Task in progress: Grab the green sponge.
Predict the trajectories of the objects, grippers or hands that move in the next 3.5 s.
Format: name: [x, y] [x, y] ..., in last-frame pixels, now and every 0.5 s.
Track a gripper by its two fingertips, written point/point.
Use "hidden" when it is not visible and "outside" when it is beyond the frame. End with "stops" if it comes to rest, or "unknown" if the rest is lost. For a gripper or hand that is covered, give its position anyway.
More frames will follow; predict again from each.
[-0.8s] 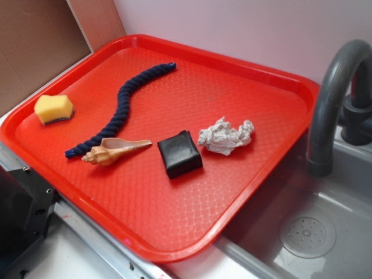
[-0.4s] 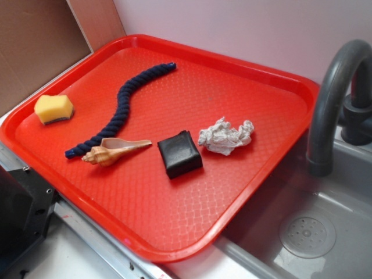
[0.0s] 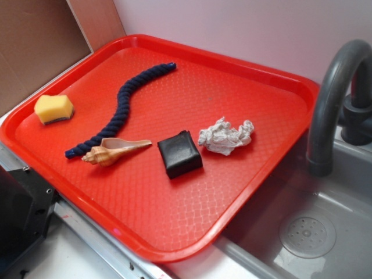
yellow sponge with green scouring pad: [54, 109] [54, 109] [54, 109] [54, 109] [54, 109] [48, 106] [37, 74] [27, 42]
robot's right gripper: outside outside [12, 35]/outside [40, 62]/[31, 90] [56, 86]/[50, 113] [58, 113]/[51, 138] [54, 110]/[52, 125] [33, 49]/[45, 58]

